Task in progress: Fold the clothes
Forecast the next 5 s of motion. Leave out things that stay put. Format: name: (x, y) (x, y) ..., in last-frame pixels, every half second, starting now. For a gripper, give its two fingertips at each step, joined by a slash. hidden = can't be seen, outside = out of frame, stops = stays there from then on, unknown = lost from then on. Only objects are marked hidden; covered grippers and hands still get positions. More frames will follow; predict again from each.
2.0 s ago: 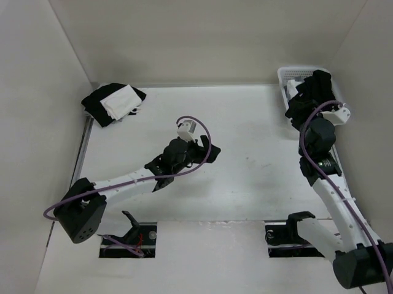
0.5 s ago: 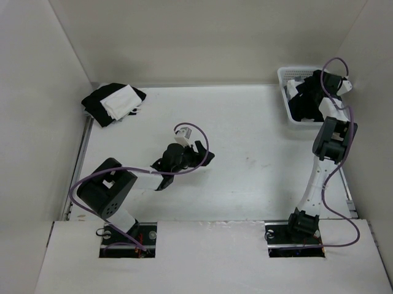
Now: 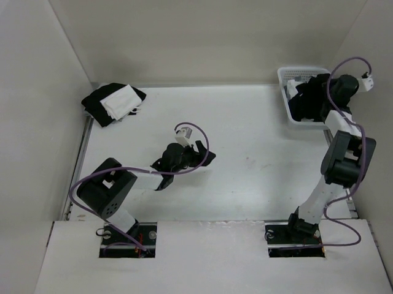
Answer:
black tank top: (311, 99) (283, 101) (256, 104) (229, 107) (208, 139) (206, 144) (206, 145) (212, 151) (222, 160) (219, 137) (211, 127)
robot's left gripper: (203, 154)/(215, 155) (193, 138)/(205, 138) (154, 136)/(166, 131) (161, 144)/(173, 138) (147, 136)/(156, 130) (146, 154)/(157, 144) (177, 141)/(191, 136) (186, 137)/(188, 136) (166, 125)/(167, 125) (153, 128)/(155, 127) (163, 128)/(164, 127)
robot's right gripper: (331, 79)/(331, 79) (317, 32)/(317, 32) (221, 96)/(221, 96) (222, 68)/(222, 68) (170, 123)/(170, 123) (193, 176)/(200, 172) (223, 151)/(232, 156) (229, 140)/(229, 140) (257, 114)/(257, 114) (245, 114)/(245, 114) (236, 87)/(236, 87)

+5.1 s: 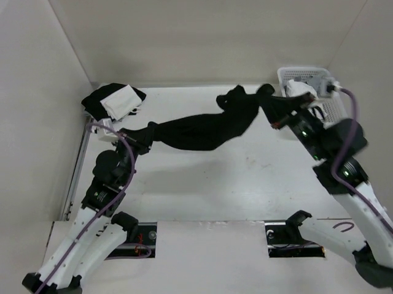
black tank top: (209, 126) (231, 156) (236, 163) (235, 164) (235, 164) (226, 122) (216, 83) (207, 132) (204, 149) stops
robot's left gripper: (152, 126)/(154, 126) (161, 164)/(163, 162) (175, 179)/(185, 176) (197, 182)/(203, 181) (203, 183)/(205, 183) (196, 101)/(197, 100) (166, 71)/(168, 69) (152, 159)/(160, 154) (145, 176)/(153, 171) (148, 168)/(152, 166) (143, 154)/(144, 154)
robot's right gripper: (257, 93)/(257, 93) (235, 115)/(236, 115) (241, 126)/(241, 126) (220, 170)/(229, 169) (224, 170)/(224, 170) (241, 90)/(241, 90) (259, 76)/(259, 76) (236, 186)/(236, 186) (240, 183)/(240, 183) (240, 183)/(240, 183) (233, 197)/(238, 198)

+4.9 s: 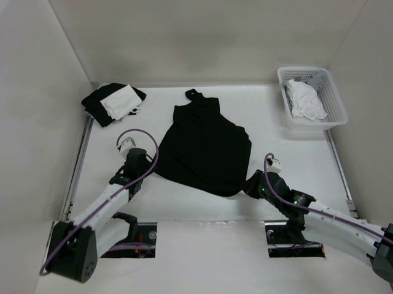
black tank top: (204, 149) (197, 150) (196, 149) (195, 148) (195, 147) (195, 147) (195, 147) (196, 140) (197, 135) (198, 135) (194, 88)
robot's left gripper: (150, 164)/(151, 163) (141, 161)/(143, 161) (143, 164)/(144, 164) (140, 162)/(141, 161) (141, 164)/(142, 163) (143, 166)/(144, 165) (143, 166)/(144, 165) (142, 156)/(143, 155) (79, 93)/(80, 92) (105, 62)/(106, 61) (126, 52)/(127, 51)
robot's right gripper: (240, 185)/(240, 185) (231, 199)/(241, 201) (227, 197)/(232, 198) (236, 178)/(240, 180) (243, 150)/(250, 154) (234, 182)/(241, 185) (233, 185)/(236, 186) (238, 173)/(238, 173) (310, 94)/(310, 94) (286, 48)/(286, 48) (259, 34)/(259, 34)

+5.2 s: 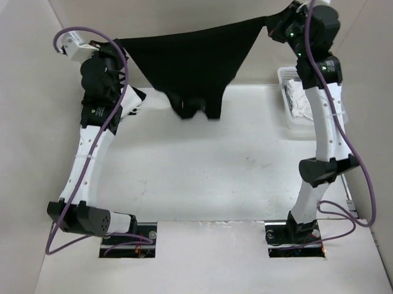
black tank top: (192, 63) (192, 90) (186, 144) (183, 144) (187, 124) stops
robot's left gripper: (116, 40)/(117, 39) (125, 103)/(126, 102) (130, 164)/(131, 164) (126, 141)/(127, 140) (129, 101)/(132, 97) (141, 134)/(146, 130) (142, 157)/(147, 150) (143, 151)/(144, 149) stops
robot's right gripper: (266, 18)/(266, 18) (264, 98)/(264, 98) (242, 184)/(242, 184) (237, 129)/(237, 129) (227, 83)/(230, 85) (232, 116)/(232, 116) (233, 130)/(234, 131) (231, 131)/(236, 135) (232, 141)/(238, 145) (231, 140)/(234, 142) (233, 140)/(233, 140)

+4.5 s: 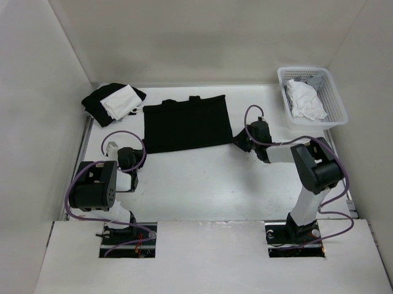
black tank top: (187, 125) (188, 125) (191, 143) (193, 173) (193, 179) (193, 167) (193, 156) stops
robot's left gripper: (144, 151)/(144, 150) (144, 150)/(145, 149) (128, 125)/(128, 125) (114, 143)/(114, 142) (143, 138)/(144, 137) (144, 117)/(145, 116) (140, 148)/(141, 147) (135, 165)/(137, 162) (169, 153)/(172, 151) (167, 144)/(170, 142) (168, 147)/(171, 145)
robot's right gripper: (231, 140)/(234, 142) (233, 140)/(233, 140) (253, 125)/(253, 125) (270, 143)/(270, 143) (242, 129)/(242, 129) (241, 113)/(241, 113) (247, 145)/(247, 145) (244, 159)/(248, 162) (238, 151)/(244, 156) (242, 154)/(242, 154) (227, 130)/(227, 130)

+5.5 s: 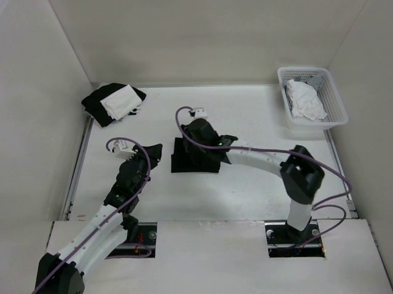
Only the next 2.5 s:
robot's left gripper: (157, 146)/(160, 144) (162, 149)/(166, 146) (179, 155)/(183, 152) (170, 161)/(175, 157) (152, 150)/(164, 144) (142, 156)/(153, 148)
robot's right gripper: (185, 142)/(185, 142) (190, 144)/(192, 144) (212, 155)/(212, 155) (215, 153)/(218, 155) (240, 134)/(250, 138) (249, 138)/(260, 145)

